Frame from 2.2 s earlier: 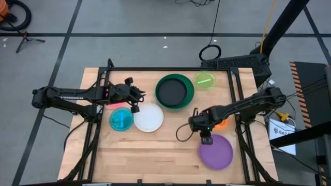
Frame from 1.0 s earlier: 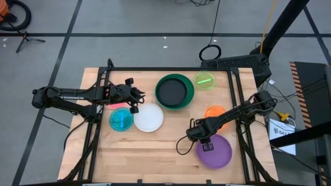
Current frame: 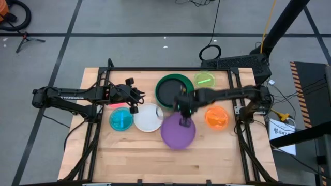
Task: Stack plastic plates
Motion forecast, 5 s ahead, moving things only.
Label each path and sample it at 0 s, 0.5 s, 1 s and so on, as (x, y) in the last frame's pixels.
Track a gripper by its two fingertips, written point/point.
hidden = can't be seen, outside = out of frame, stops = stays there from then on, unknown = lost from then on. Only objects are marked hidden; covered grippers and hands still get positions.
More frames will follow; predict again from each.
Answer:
purple plate: (178, 131) (176, 115) (174, 98) (173, 85) (172, 88) (171, 90) stops
robot's left gripper: (145, 93)/(145, 95) (144, 93)/(145, 96) (144, 93)/(145, 95) (144, 93)/(145, 95) (143, 94)/(143, 96) (141, 99)/(141, 102) (141, 105)/(141, 107) (143, 108)/(143, 110) (144, 107)/(144, 110) (143, 102)/(145, 109) (146, 99)/(148, 105)
robot's right gripper: (183, 114)/(183, 114) (186, 79)/(186, 79) (186, 77)/(186, 77) (184, 77)/(186, 76) (177, 80)/(179, 78) (164, 88)/(165, 85) (165, 93)/(166, 89) (178, 97)/(178, 92) (185, 98)/(185, 93) stops

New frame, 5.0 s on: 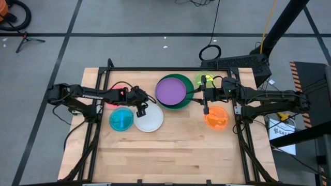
white plate: (148, 117) (148, 117) (148, 117) (149, 118) (149, 122) (158, 115) (168, 96) (171, 87) (171, 89) stops
robot's left gripper: (146, 99)/(148, 105) (146, 101)/(147, 107) (146, 102)/(147, 108) (146, 105)/(147, 107) (147, 108)/(147, 109) (155, 101)/(155, 101) (160, 81)/(160, 82) (163, 74)/(163, 74) (163, 75)/(163, 76) (164, 80)/(164, 81) (166, 92)/(166, 93)

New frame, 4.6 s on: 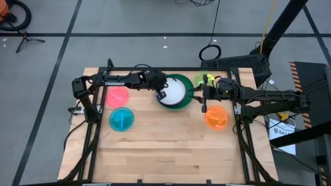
robot's left gripper: (164, 84)/(164, 86) (165, 95)/(166, 96) (156, 101)/(156, 102) (153, 103)/(153, 105) (148, 98)/(148, 100) stops
robot's right gripper: (187, 95)/(188, 91) (188, 97)/(189, 93) (190, 115)/(190, 111) (198, 106)/(199, 103) (201, 113)/(202, 111) (200, 116)/(201, 114) (206, 124)/(207, 122) (209, 129)/(211, 127) (209, 127)/(211, 124) (209, 125)/(210, 125) (208, 126)/(208, 126)

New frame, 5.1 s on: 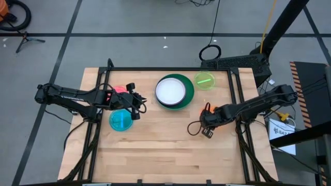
translucent orange plate: (212, 116) (205, 107) (190, 95) (184, 94) (178, 94) (173, 94) (171, 92) stops
robot's left gripper: (147, 99)/(147, 100) (147, 99)/(147, 100) (147, 99)/(147, 100) (147, 99)/(147, 100) (147, 99)/(147, 100) (147, 99)/(147, 100) (147, 99)/(147, 100) (141, 100)/(142, 102) (136, 106)/(136, 107) (130, 109)/(130, 110) (130, 112)/(129, 113)
robot's right gripper: (208, 125)/(208, 125) (203, 117)/(203, 117) (191, 106)/(191, 106) (181, 101)/(181, 101) (178, 101)/(178, 101) (177, 102)/(177, 100) (177, 101)/(178, 96) (180, 104)/(180, 100) (183, 100)/(184, 95) (184, 92)/(186, 88) (184, 93)/(186, 89)

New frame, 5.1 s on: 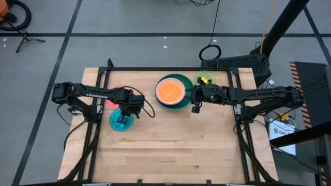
translucent teal plate: (121, 119) (121, 119) (121, 119) (121, 119) (121, 119) (121, 119) (121, 119) (123, 119) (125, 121) (126, 120) (133, 116)
robot's left gripper: (129, 112)/(129, 114) (131, 108)/(129, 113) (130, 107)/(128, 113) (130, 107)/(128, 112) (130, 107)/(128, 112) (130, 108)/(128, 113) (130, 109)/(128, 113) (129, 110)/(128, 112) (129, 110)/(129, 111) (130, 109)/(129, 110) (134, 106)/(134, 106)

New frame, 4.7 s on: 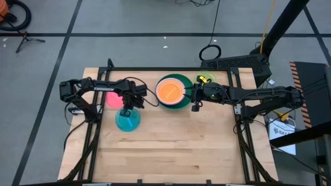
translucent teal plate: (128, 119) (137, 115) (146, 108) (156, 98) (165, 88) (167, 87) (167, 89) (168, 90) stops
robot's left gripper: (131, 108)/(131, 109) (137, 104)/(137, 104) (149, 96)/(149, 96) (154, 80)/(154, 80) (158, 77)/(158, 77) (159, 78)/(159, 78) (160, 79)/(160, 80) (159, 78)/(161, 82) (161, 89)/(161, 94) (154, 93)/(155, 98) (152, 90)/(153, 95)
robot's right gripper: (183, 94)/(184, 89) (184, 94)/(184, 89) (184, 94)/(185, 89) (184, 94)/(185, 89) (184, 94)/(185, 89) (184, 94)/(185, 89) (184, 94)/(185, 89) (184, 94)/(185, 89) (186, 93)/(187, 88) (196, 91)/(198, 87) (204, 99)/(205, 96)

